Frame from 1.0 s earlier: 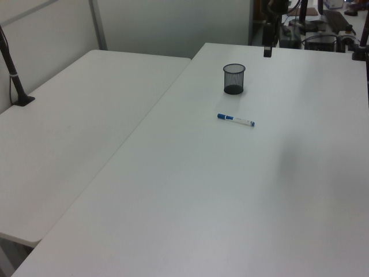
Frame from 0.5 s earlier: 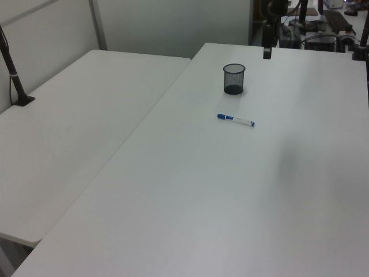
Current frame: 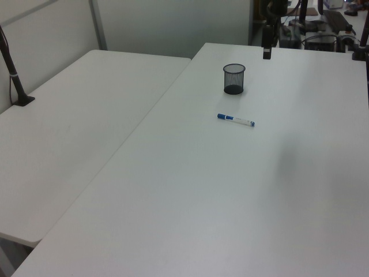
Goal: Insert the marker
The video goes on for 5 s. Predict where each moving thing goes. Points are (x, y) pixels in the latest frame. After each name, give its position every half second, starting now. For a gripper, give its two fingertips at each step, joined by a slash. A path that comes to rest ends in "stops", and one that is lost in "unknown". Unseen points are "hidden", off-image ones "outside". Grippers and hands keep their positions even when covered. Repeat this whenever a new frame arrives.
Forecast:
blue and white marker: (236, 120) (236, 120) (236, 120) (236, 120) (236, 120) (235, 118) (229, 103) (231, 58) (230, 51) (231, 58) (230, 63)
gripper: (273, 46)/(267, 58) (255, 60)/(247, 72) (237, 78)/(227, 90) (232, 94)/(223, 104) (230, 109)/(223, 118) (224, 116)/(222, 118) (218, 103)/(216, 105) (221, 49)/(218, 51) (220, 40)/(217, 41) (222, 47)/(219, 49) (223, 46)/(217, 49)

